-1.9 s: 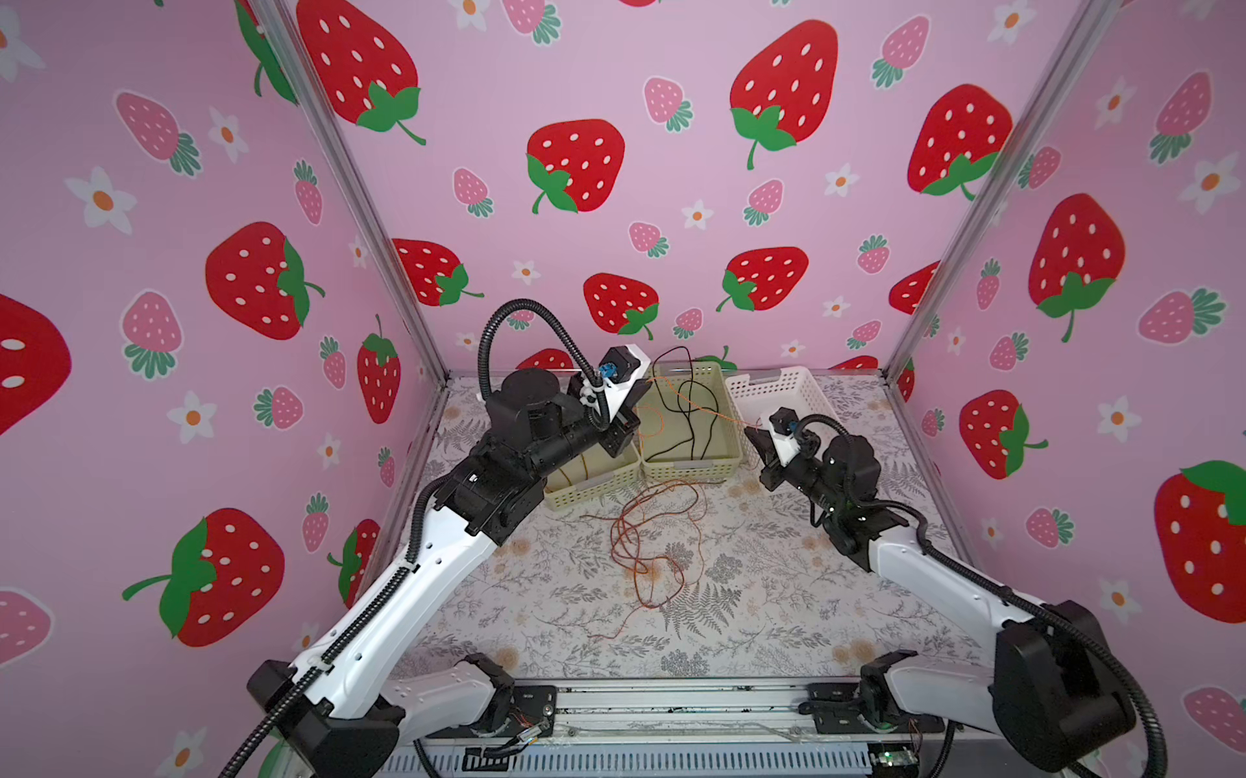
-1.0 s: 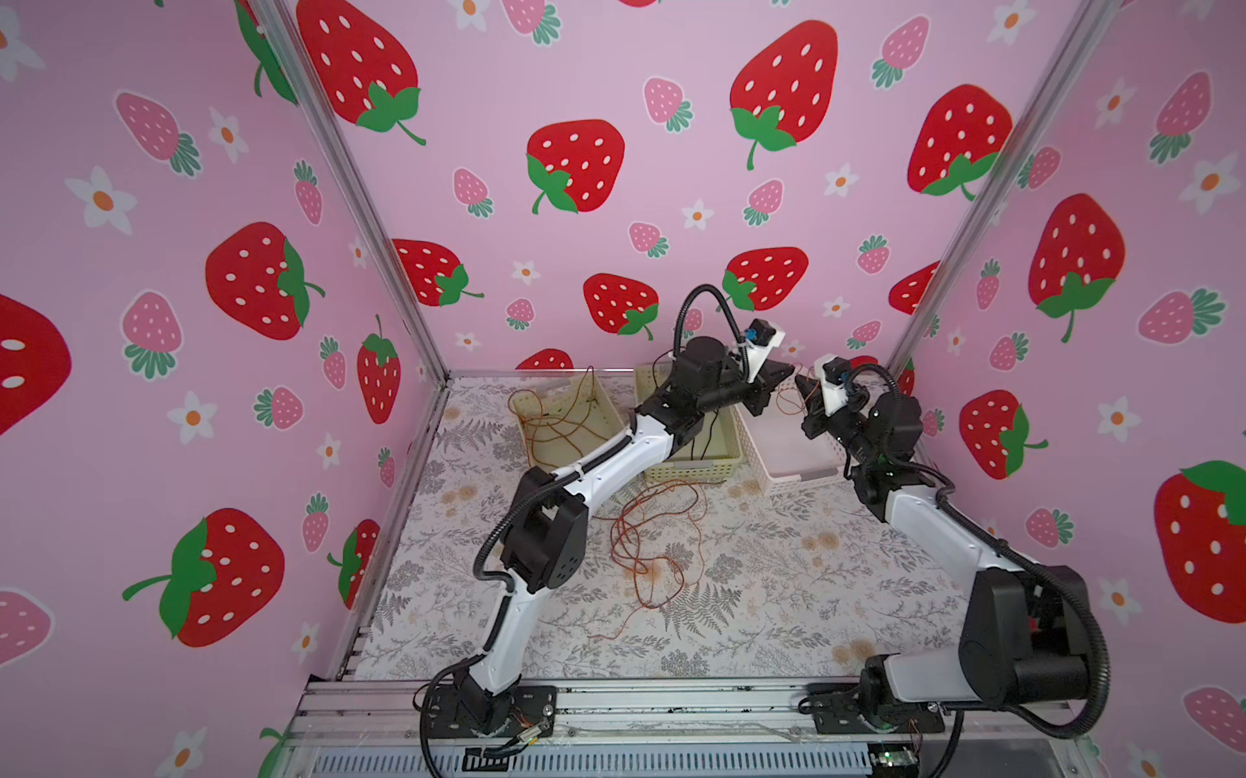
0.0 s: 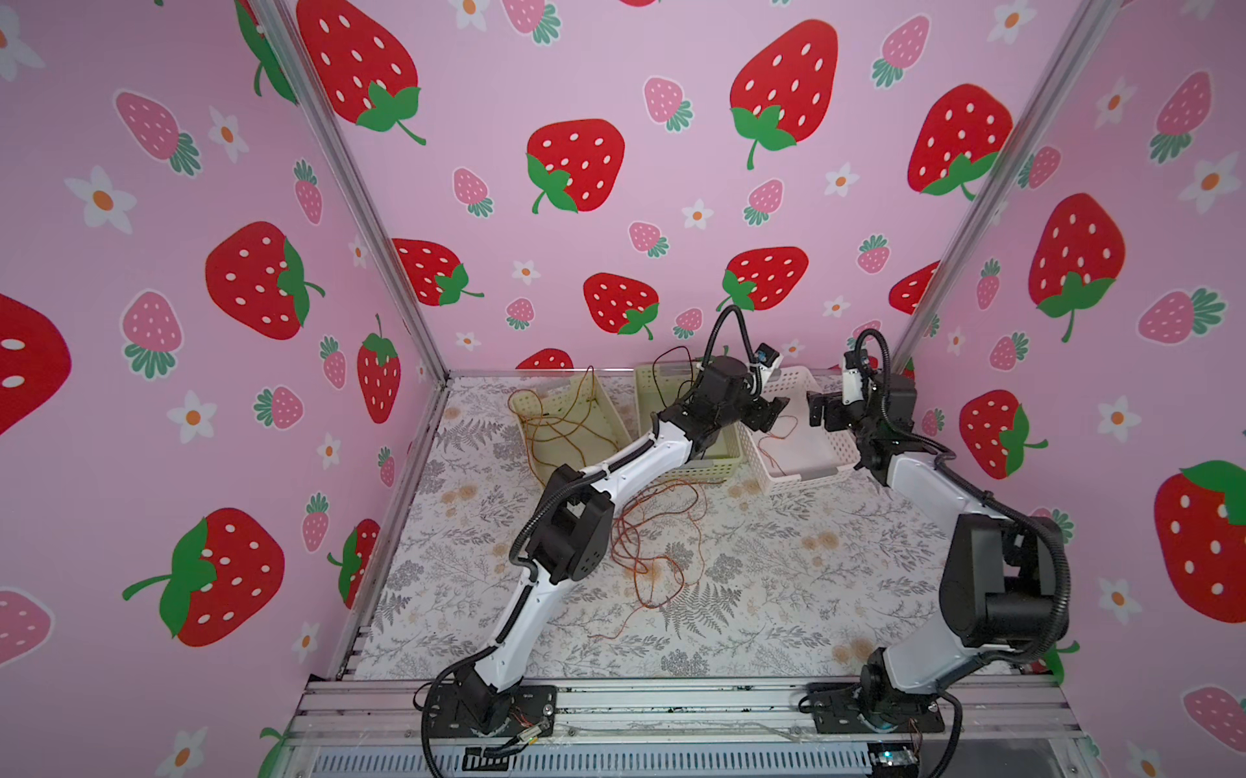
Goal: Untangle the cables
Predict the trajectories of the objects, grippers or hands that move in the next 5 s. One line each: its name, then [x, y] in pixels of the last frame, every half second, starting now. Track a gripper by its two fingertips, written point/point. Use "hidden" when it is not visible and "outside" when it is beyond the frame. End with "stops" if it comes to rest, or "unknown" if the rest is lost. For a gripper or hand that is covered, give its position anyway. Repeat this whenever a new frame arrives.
thin red cable: [656, 568] [656, 568] [656, 568] [656, 568] [660, 548] [662, 539] [718, 469] [761, 383] [777, 331] [781, 319] [798, 311]
left gripper: [788, 399]/[779, 414] [697, 469]/[684, 489] [659, 499]/[646, 518] [656, 502]/[644, 517] [668, 473]/[662, 481] [670, 454]/[666, 461] [647, 458]/[641, 467] [652, 474]/[642, 488] [666, 483]/[651, 505] [650, 498]/[635, 519] [646, 502]/[631, 523]
right gripper: [808, 395]/[810, 422] [739, 463]/[752, 482] [713, 487]/[729, 503] [714, 488]/[728, 504] [697, 494]/[708, 502] [692, 486]/[697, 491] [742, 417]/[744, 423] [789, 342]/[792, 348] [816, 291]/[820, 296] [823, 268]/[827, 274] [837, 257]/[841, 263]

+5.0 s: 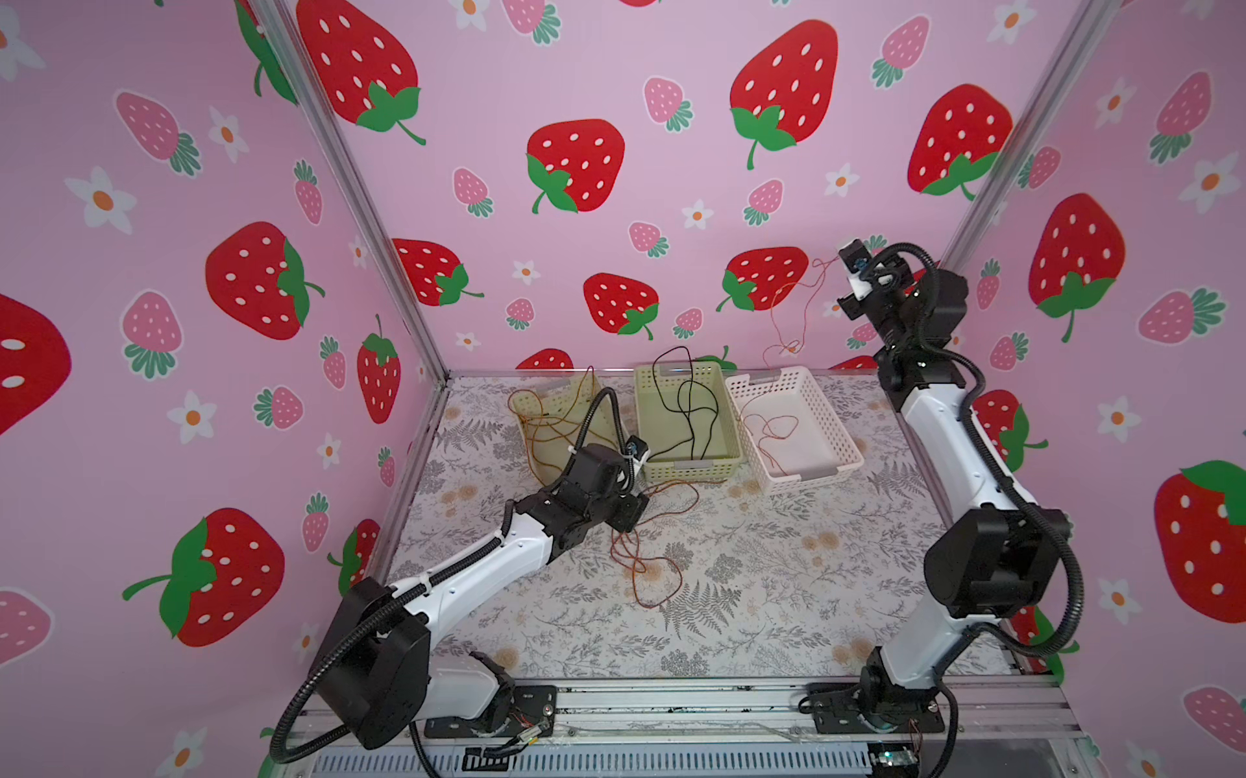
thin red cable: [798, 311] [781, 407] [779, 415] stops
orange cable: [641, 531] [641, 531] [641, 531] [641, 531] [641, 531] [641, 531] [638, 531] [644, 519] [660, 490] [671, 447] [672, 406]
orange cable: [652, 548] [652, 548] [652, 548] [652, 548] [652, 548] [652, 548] [648, 548] [652, 539] [664, 513] [664, 498] [667, 488]
left gripper: [646, 502]/[631, 523] [642, 508]/[625, 531] [644, 517]/[626, 538] [640, 518]/[623, 537] [634, 520]/[619, 540] [629, 530]/[616, 546] [625, 536]/[617, 546] [639, 523]/[633, 531] [658, 475]/[652, 480] [670, 425]/[665, 431] [665, 378]/[661, 384]
right gripper: [837, 257]/[841, 263] [808, 399]/[812, 407] [787, 407]/[792, 416] [767, 420]/[775, 431] [777, 427]/[784, 441] [785, 419]/[793, 439] [775, 414]/[788, 438] [759, 422]/[781, 449] [705, 455]/[720, 416] [678, 480]/[689, 457] [664, 495]/[670, 489]

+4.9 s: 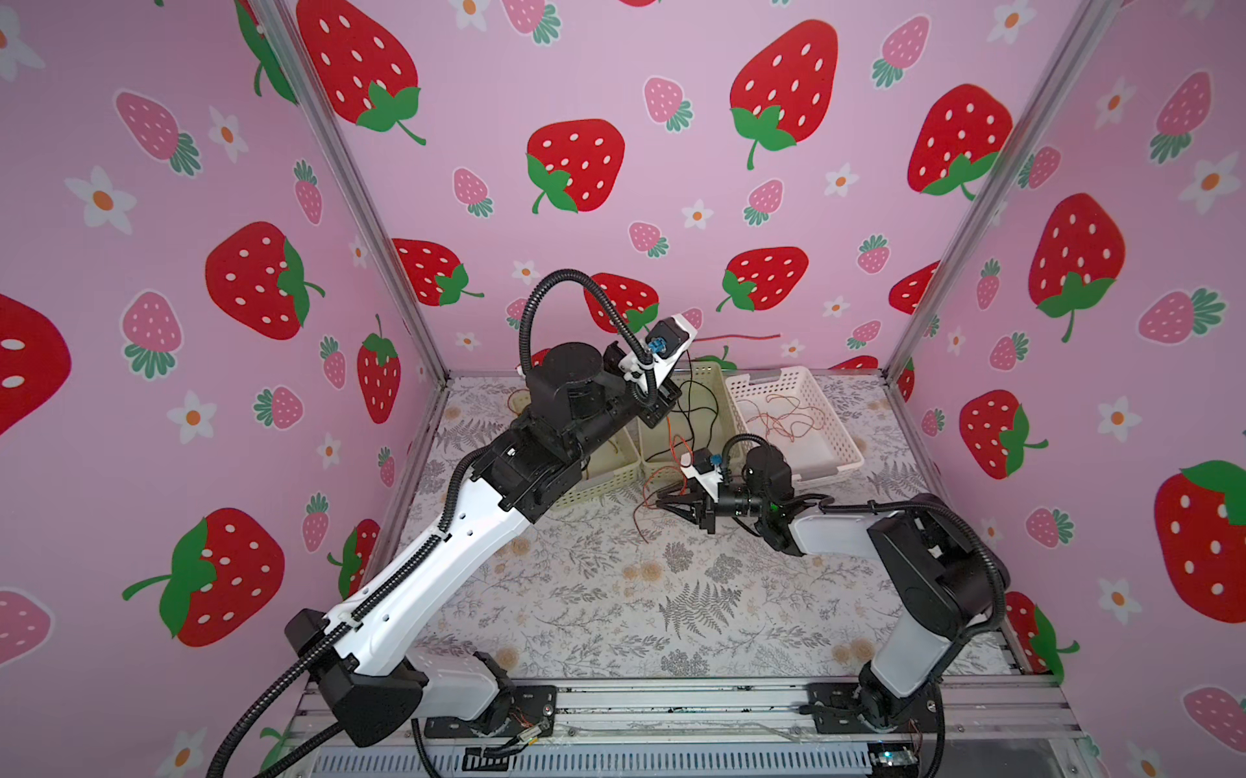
orange cable: [679, 412] [641, 381] [627, 381] [613, 381] [600, 387] [622, 358] [611, 316] [572, 344] [560, 410] [567, 433] [570, 438]
orange cable: [664, 486] [677, 496] [687, 500] [697, 504] [706, 509] [712, 512] [713, 511] [713, 508] [713, 505] [712, 502] [708, 490]
left gripper: [679, 385]/[676, 391] [605, 352]/[602, 358] [585, 328]/[581, 334] [565, 303]/[561, 309] [591, 302]/[587, 308] [616, 269]/[612, 275] [602, 236]/[598, 243] [568, 292]/[565, 300] [552, 394]/[548, 401] [561, 434]/[558, 445] [586, 429]/[582, 455]
right gripper: [656, 500]/[664, 490] [693, 477]/[695, 482] [713, 480]/[715, 486] [732, 484]/[736, 490] [743, 487]/[746, 493] [748, 488]/[751, 494] [749, 486]/[753, 492] [748, 477]/[752, 483] [745, 466]/[749, 471] [744, 457]/[748, 463] [741, 433]/[745, 439]

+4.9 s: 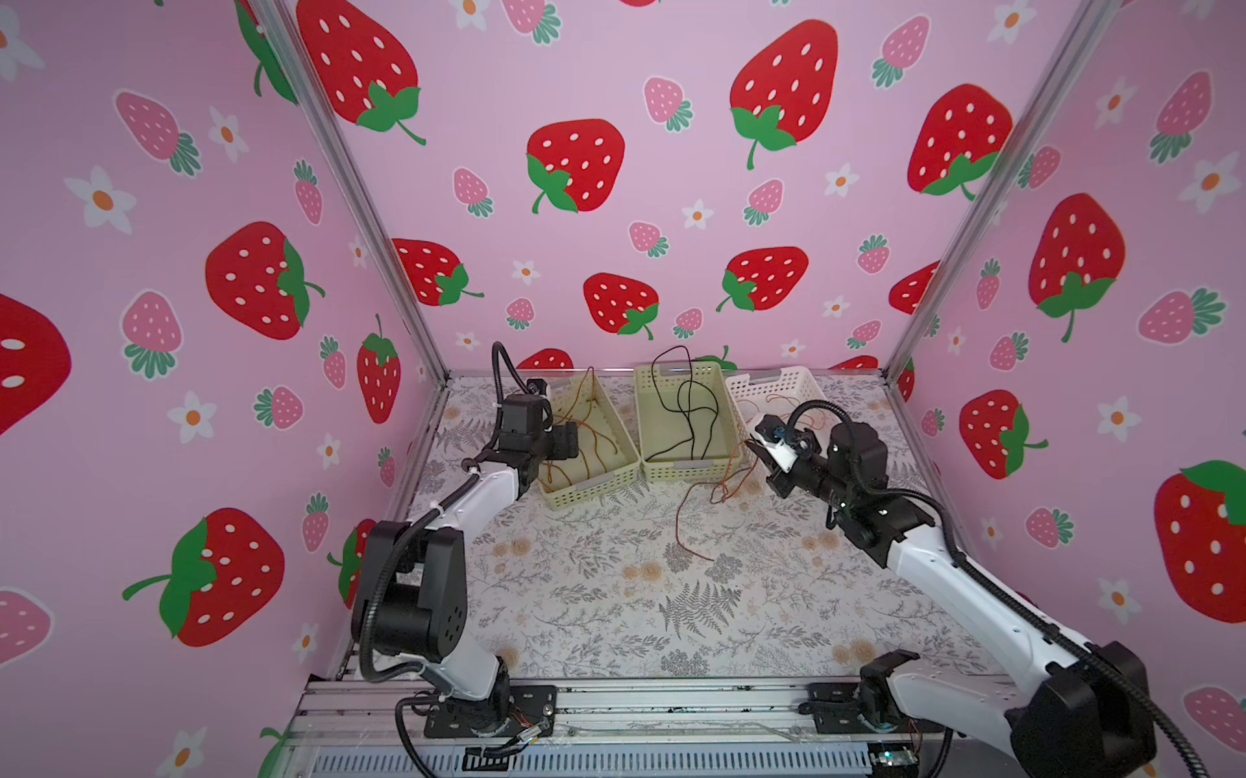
orange cable: [711, 494] [697, 473] [679, 457] [693, 475] [674, 455] [583, 394] [557, 398] [567, 431] [567, 445] stops
left gripper: [578, 428]/[576, 453] [616, 433]/[603, 462] [693, 475]/[666, 459] [720, 459]/[701, 426] [697, 401]/[693, 407] [602, 333]/[598, 341] [572, 362]/[569, 370] [582, 421]/[580, 429] [584, 428]/[582, 443] [576, 408]/[580, 436] [562, 434]/[567, 463]
right gripper: [746, 442]/[750, 447] [723, 401]/[726, 407] [709, 383]/[711, 389] [703, 397]/[707, 387] [722, 408]/[757, 352] [727, 428]/[764, 377] [725, 444]/[759, 397] [722, 448]/[755, 405] [727, 451]/[760, 413] [740, 451]/[774, 425] [759, 461]/[788, 438]

